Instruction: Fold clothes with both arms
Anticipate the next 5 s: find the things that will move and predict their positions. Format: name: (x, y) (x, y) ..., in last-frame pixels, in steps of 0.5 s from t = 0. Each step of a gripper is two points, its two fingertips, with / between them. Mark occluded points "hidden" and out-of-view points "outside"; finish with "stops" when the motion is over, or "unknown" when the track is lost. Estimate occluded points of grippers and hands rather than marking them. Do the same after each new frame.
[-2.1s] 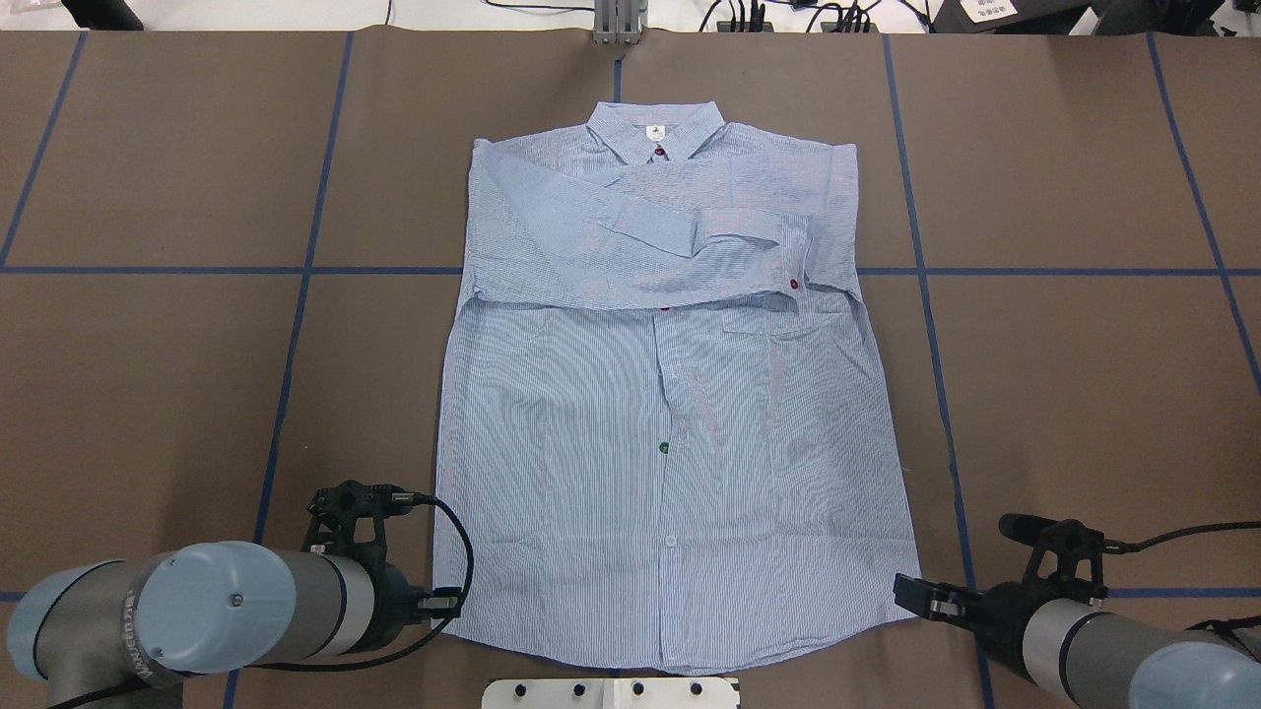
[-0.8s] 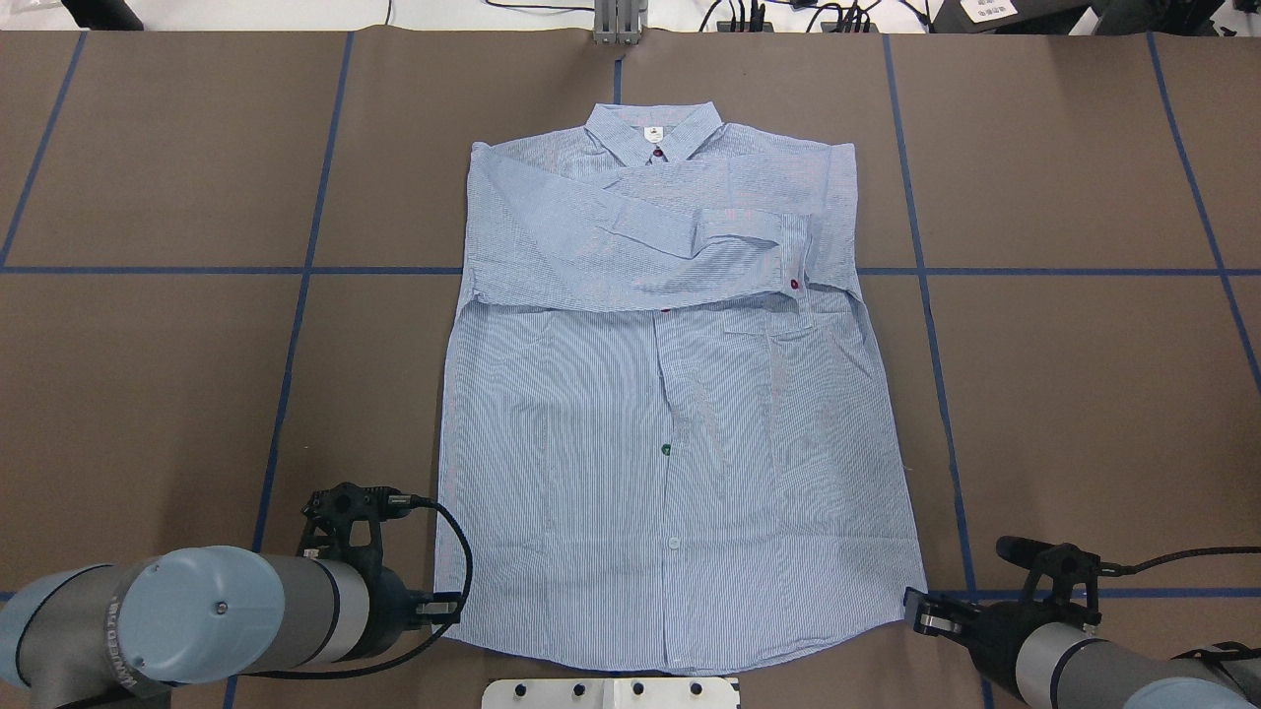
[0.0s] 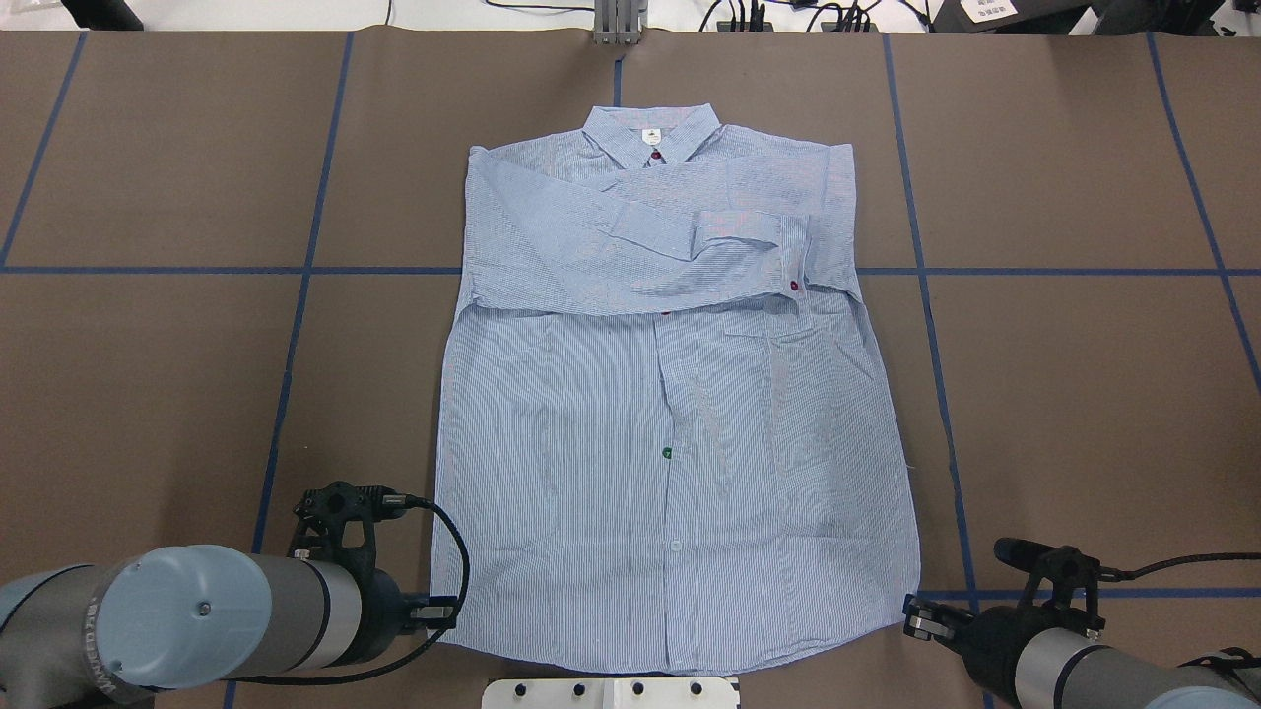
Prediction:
light blue striped shirt: (670, 404) (657, 441) (651, 474) (647, 466) (644, 425) (641, 383) (644, 370) (644, 356) stops
robot's left gripper: (437, 612)/(438, 612) (419, 664)/(420, 664) outside (406, 518)/(408, 518) (403, 338)/(404, 337) (416, 264)/(417, 263) (430, 247)/(431, 247) (428, 240)/(429, 240) (420, 231)/(432, 233) (368, 257)/(424, 270) (351, 342)/(407, 352)
robot's right gripper: (907, 602)/(909, 603) (913, 629)/(915, 629) (970, 660)/(972, 661) (939, 477)/(941, 478) (916, 337)/(918, 338) (850, 258)/(852, 259) (862, 254)/(864, 255) (879, 258)/(881, 258) (870, 250)/(890, 254) (849, 229)/(924, 242) (847, 229)/(925, 241)

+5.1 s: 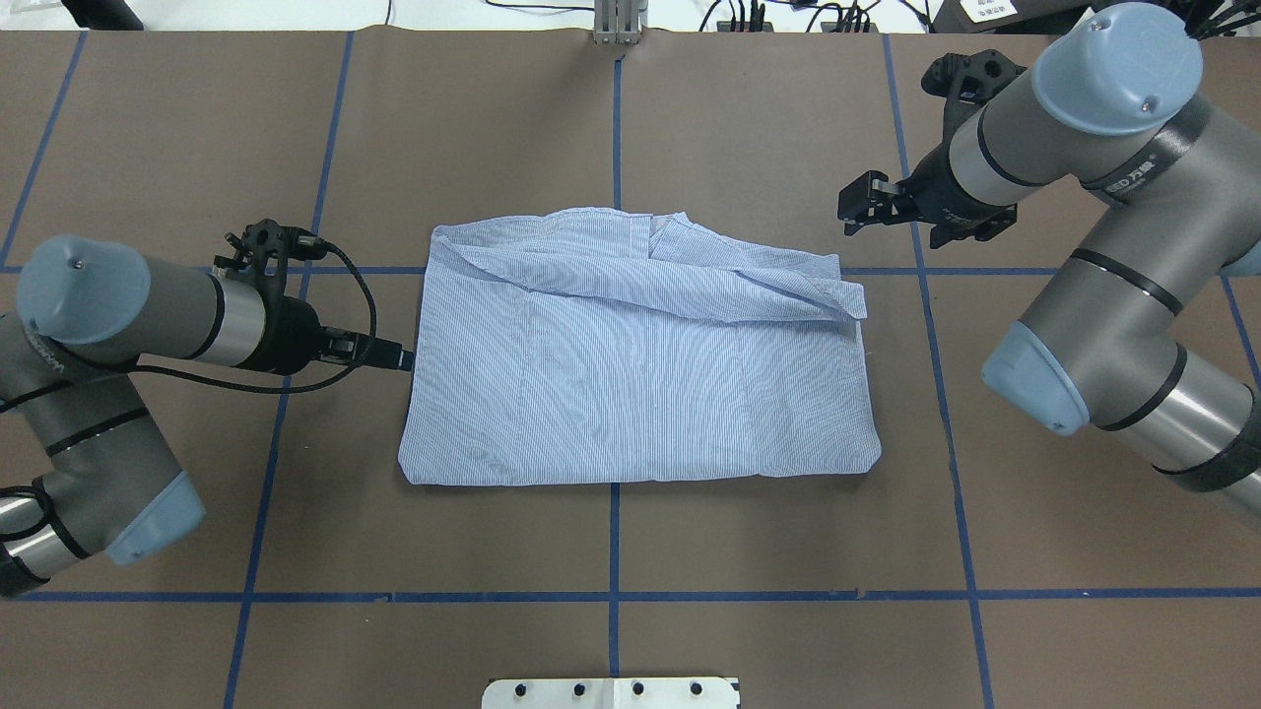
light blue striped shirt: (638, 358) (638, 358) (638, 358) (638, 358) (638, 358) (595, 346) (546, 331) (504, 316) (499, 301) stops
robot's left gripper: (356, 352)/(412, 362) (393, 408)/(450, 415) (407, 439)/(465, 447) (413, 451)/(467, 458) (433, 457)/(444, 458) (370, 451)/(372, 451) (309, 314)/(311, 315) (340, 177)/(341, 178) (345, 118)/(373, 127) (287, 137)/(347, 157) (263, 169)/(322, 188)
robot's right gripper: (847, 229)/(925, 241) (847, 228)/(925, 240) (847, 229)/(925, 241) (846, 228)/(924, 240) (846, 227)/(924, 240) (844, 229)/(922, 241) (838, 230)/(916, 242) (819, 240)/(897, 254) (780, 251)/(859, 268) (671, 255)/(750, 278) (536, 273)/(617, 276)

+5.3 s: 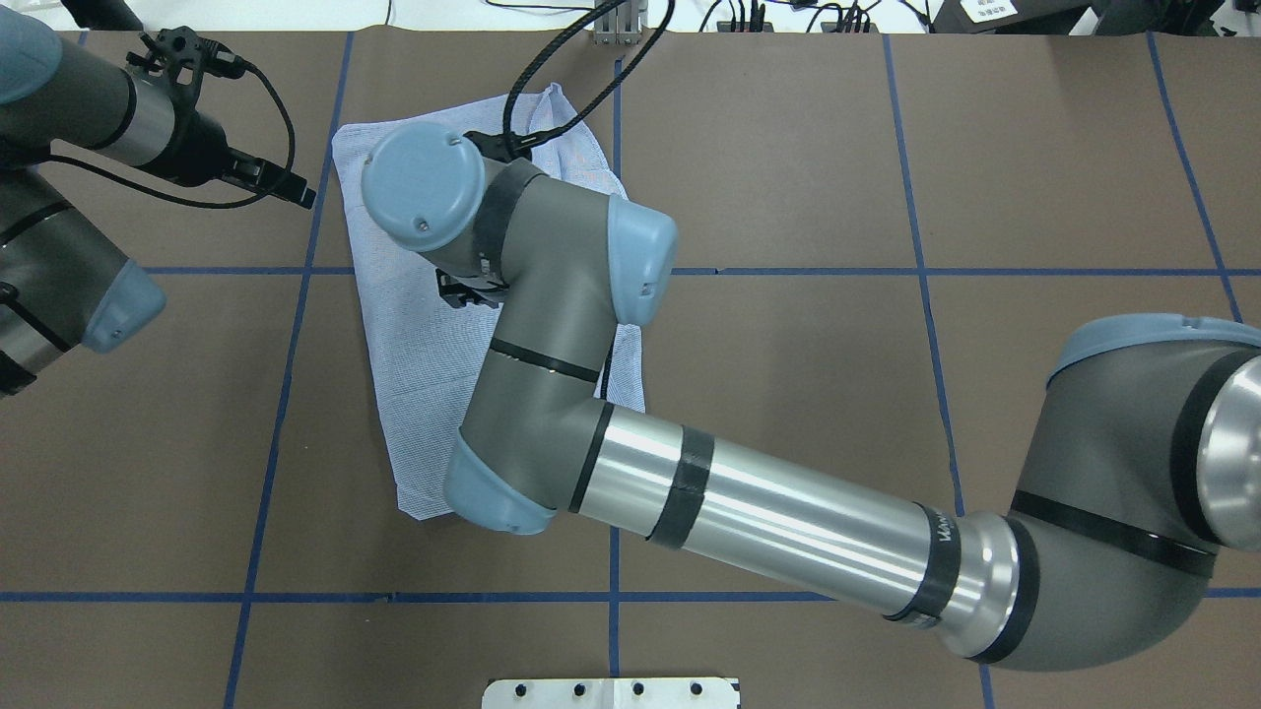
robot's left gripper: (254, 181)/(313, 200) (249, 193)/(307, 212) (249, 198)/(306, 217) (251, 198)/(307, 217) (252, 199)/(309, 218) (254, 198)/(310, 217) (254, 198)/(311, 216) (284, 220)/(345, 225) (328, 344)/(393, 337) (366, 454)/(431, 432) (380, 479)/(439, 458)
robot's right gripper: (494, 302)/(571, 284) (479, 360)/(539, 319) (517, 389)/(564, 339) (540, 394)/(582, 342) (561, 391)/(601, 340) (638, 342)/(679, 289) (700, 315)/(749, 261) (669, 291)/(738, 258) (661, 297)/(735, 300) (658, 302)/(732, 318) (657, 303)/(731, 320)

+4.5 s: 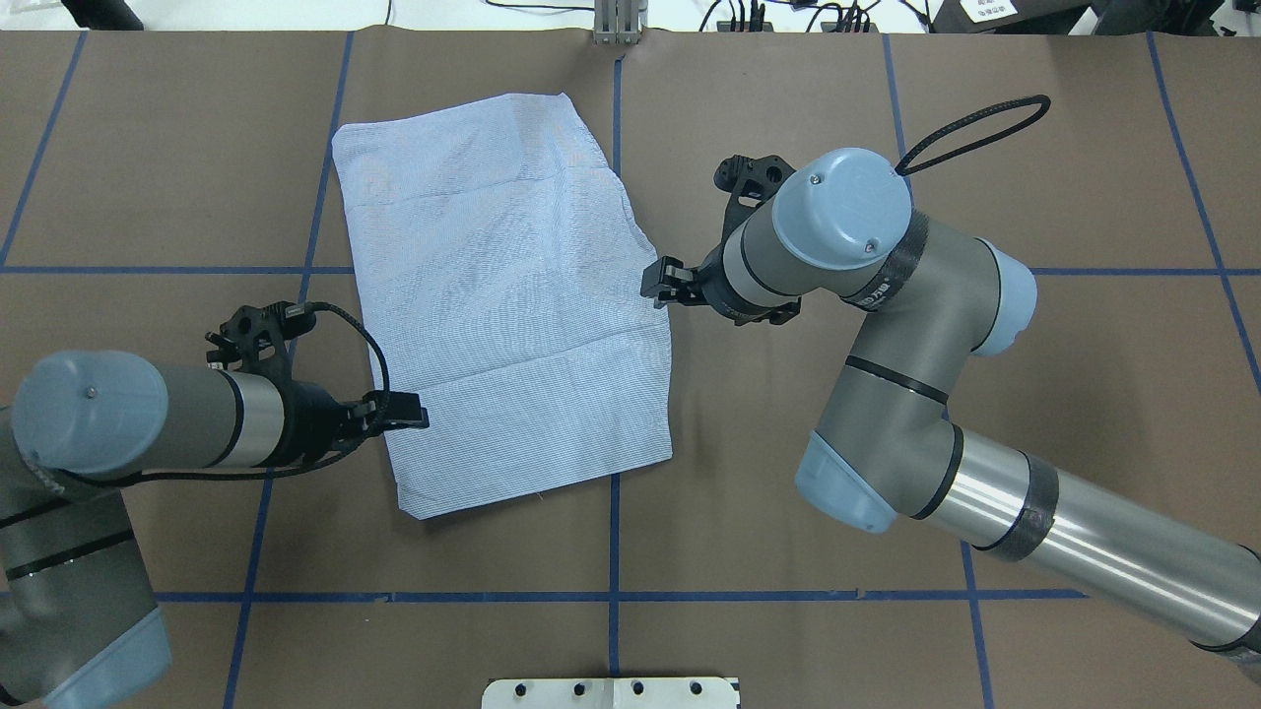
robot's left gripper: (366, 457)/(432, 434) (380, 480)/(439, 458) (394, 488)/(442, 471) (405, 496)/(446, 482) (428, 491)/(431, 490) stops
robot's right gripper: (658, 302)/(732, 318) (657, 303)/(731, 320) (656, 304)/(730, 320) (655, 305)/(729, 321) (642, 325)/(715, 346) (609, 393)/(673, 434) (592, 413)/(648, 459) (568, 406)/(622, 452) (570, 412)/(623, 457) stops

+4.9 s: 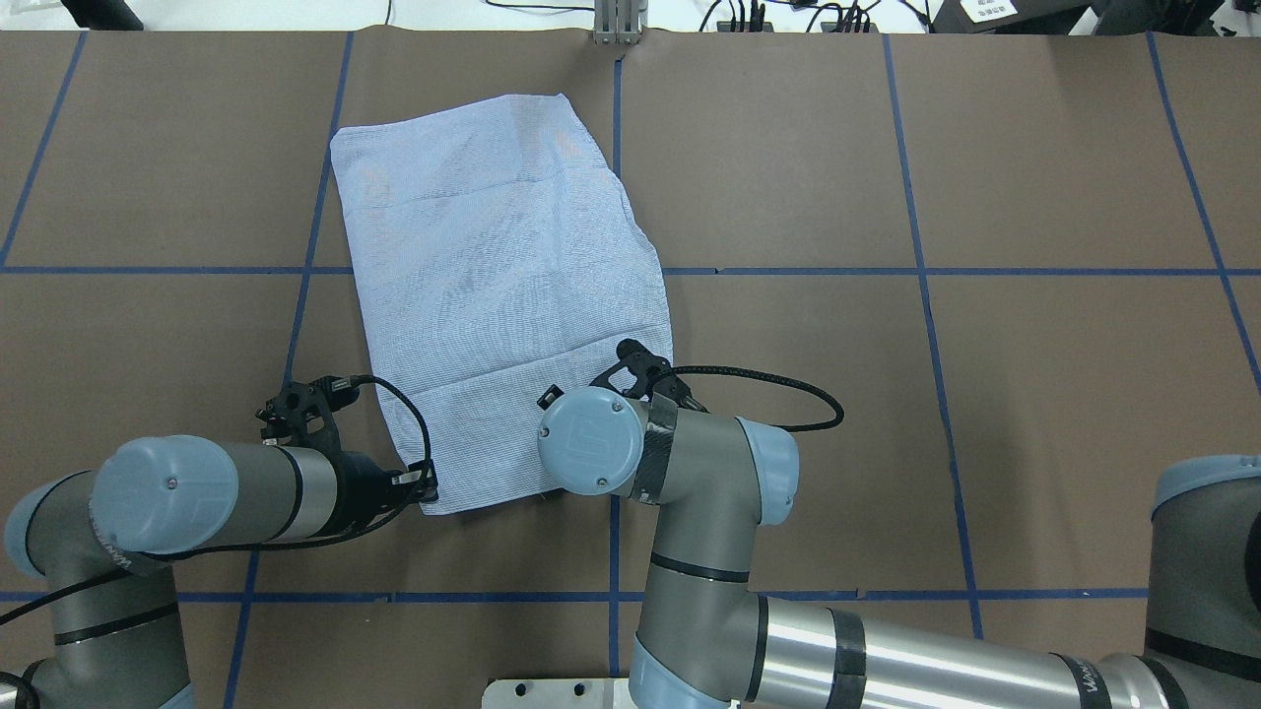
light blue striped shirt: (502, 305) (502, 305) (501, 304) (508, 316) (552, 383) (581, 430) (574, 405) (568, 390) (567, 382) (566, 375) (565, 367)
robot's left gripper: (433, 490)/(435, 490) (433, 490)/(434, 490) (433, 490)/(434, 490) (448, 498)/(450, 498) (470, 528)/(471, 527) (497, 581)/(499, 580) (486, 504)/(488, 504) (439, 402)/(441, 402) (422, 338)/(423, 338) (424, 315)/(426, 315) (424, 301)/(426, 301)
robot's right gripper: (569, 417)/(621, 463) (567, 422)/(600, 454) (575, 436)/(578, 439) (593, 433)/(596, 436) (653, 515)/(656, 518) (677, 570)/(681, 573) (656, 461)/(661, 463) (626, 364)/(630, 366) (595, 297)/(599, 299) (594, 285)/(598, 286) (573, 267)/(579, 268)

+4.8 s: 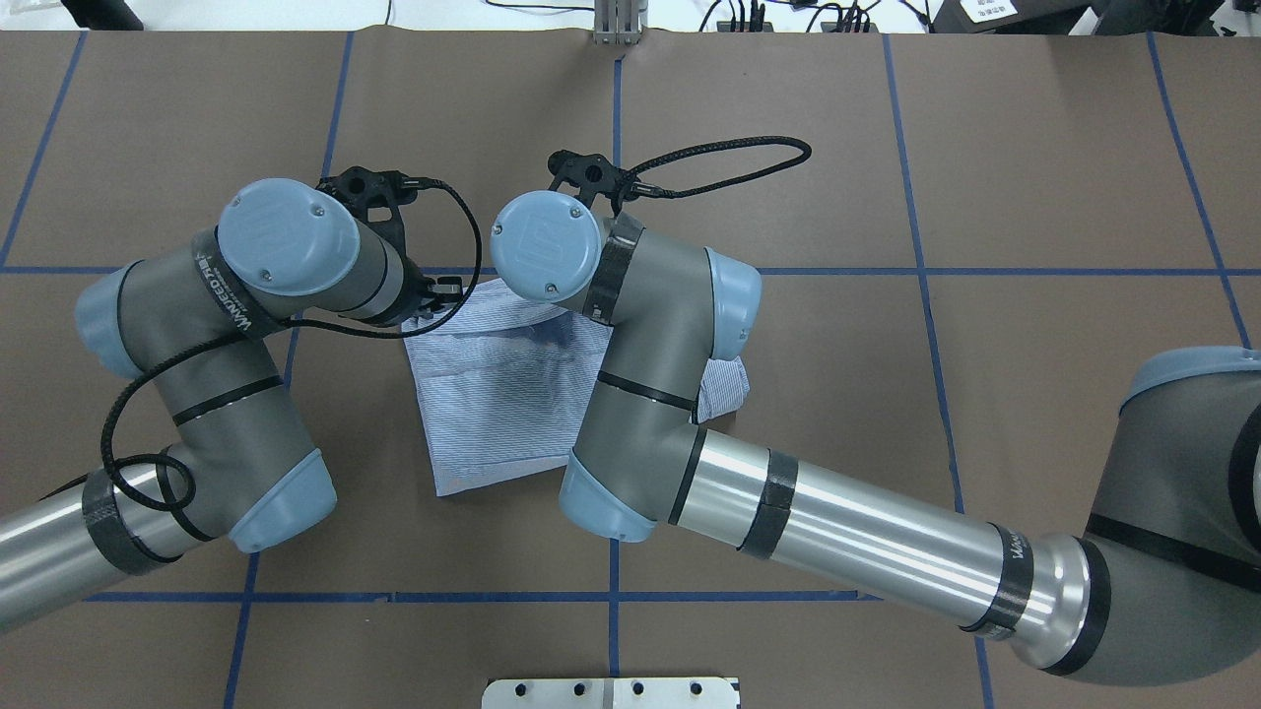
robot's left gripper: (427, 310)/(429, 310) (418, 287)/(421, 287) (380, 265)/(432, 263) (262, 220)/(337, 236) (78, 185)/(150, 222) outside outside outside outside outside outside
robot's right gripper: (577, 276)/(581, 277) (564, 254)/(583, 260) (524, 219)/(593, 240) (590, 216)/(668, 231) (828, 222)/(912, 216) (1147, 253)/(1229, 231) outside outside outside stops

